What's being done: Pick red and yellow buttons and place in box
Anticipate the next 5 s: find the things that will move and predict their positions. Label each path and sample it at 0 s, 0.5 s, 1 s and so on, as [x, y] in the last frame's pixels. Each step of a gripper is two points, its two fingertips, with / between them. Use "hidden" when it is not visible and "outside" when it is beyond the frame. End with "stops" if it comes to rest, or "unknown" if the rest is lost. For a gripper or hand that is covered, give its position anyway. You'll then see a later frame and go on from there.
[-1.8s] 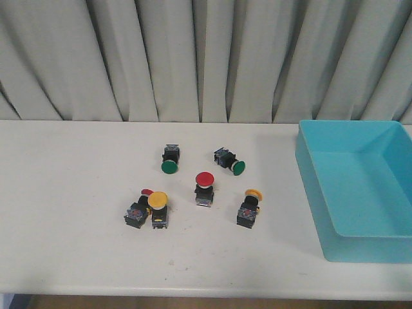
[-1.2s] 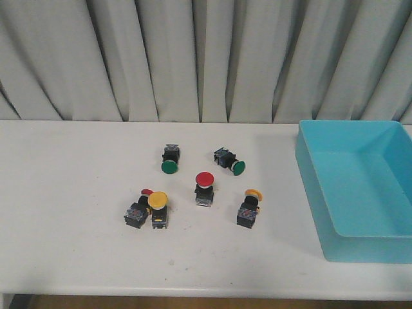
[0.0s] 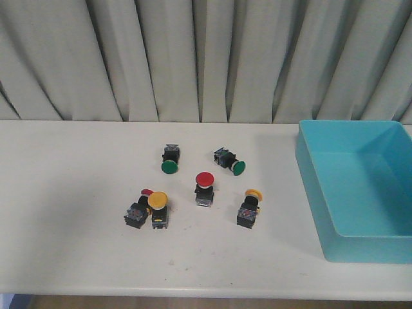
red push button: [205, 189] [205, 189] [205, 189] [205, 189] [205, 189] [205, 189] [205, 189] [209, 174] [237, 146] [261, 135] [269, 135]
robot's left gripper: outside [12, 84]/[12, 84] [26, 79]/[50, 85] [79, 100]/[113, 103] [195, 136]/[221, 148] [199, 170]/[223, 182] [200, 181]/[221, 191] [204, 180]/[217, 187] [239, 124]/[253, 131] [256, 129]/[272, 134] [267, 127]/[282, 131]
robot's right gripper: outside outside [386, 102]/outside [364, 121]/[408, 115] [344, 143]/[382, 140] [341, 144]/[379, 142] [341, 144]/[379, 142] [340, 147]/[378, 145] [267, 172]/[298, 151] [261, 169]/[291, 149] [263, 159]/[280, 148]

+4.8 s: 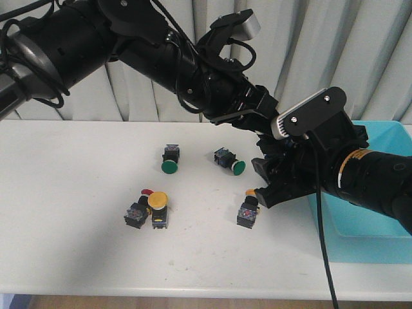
red push button: [268, 136] [271, 134] [273, 132] [295, 125] [376, 112] [343, 159] [324, 172] [322, 183] stops
robot's left gripper: [265, 128]/[281, 132] [266, 127]/[282, 131] [253, 124]/[275, 132] [205, 87]/[227, 102] [143, 58]/[143, 58] [140, 60]/[140, 60] [140, 61]/[140, 61] [143, 52]/[146, 53] [144, 83]/[171, 101] [146, 159]/[171, 174] [155, 195]/[180, 207]
robot's right gripper: [259, 164]/[286, 146] [263, 159]/[280, 148] [263, 160]/[281, 148] [285, 144]/[303, 134] [362, 145]/[383, 144] [332, 186]/[349, 186] [317, 191]/[338, 191] [331, 140]/[362, 139] outside [403, 105]/outside [362, 136]/[407, 123]

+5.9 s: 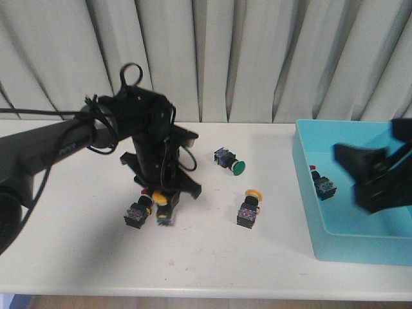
yellow push button: [164, 207] [216, 164] [250, 165] [255, 161] [254, 160] [298, 134] [348, 129] [361, 156] [351, 185] stops
robot's left gripper: [160, 198]/[174, 205] [209, 151]/[222, 157] [242, 150]/[253, 156] [254, 147]/[265, 151] [253, 147]/[265, 151] [253, 144]/[270, 153] [188, 50]/[194, 53] [143, 51]/[143, 51] stops
robot's right gripper: [340, 151]/[381, 133] [270, 188]/[300, 167] [248, 193]/[276, 167] [250, 181]/[267, 166] [249, 180]/[266, 164] [262, 169]/[280, 155] [350, 134]/[371, 132] [352, 178]/[370, 179] [344, 190]/[361, 191] [356, 122]/[384, 122] outside

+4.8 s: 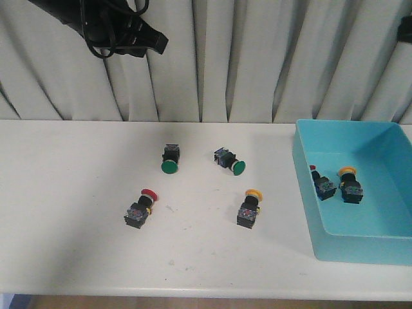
robot's left gripper: [143, 52]/[143, 52] [148, 52]/[148, 52] [148, 52]/[148, 52] [142, 49]/[142, 49] outside outside outside outside stops
robot's right gripper: [403, 37]/outside outside outside outside outside outside outside outside outside outside outside

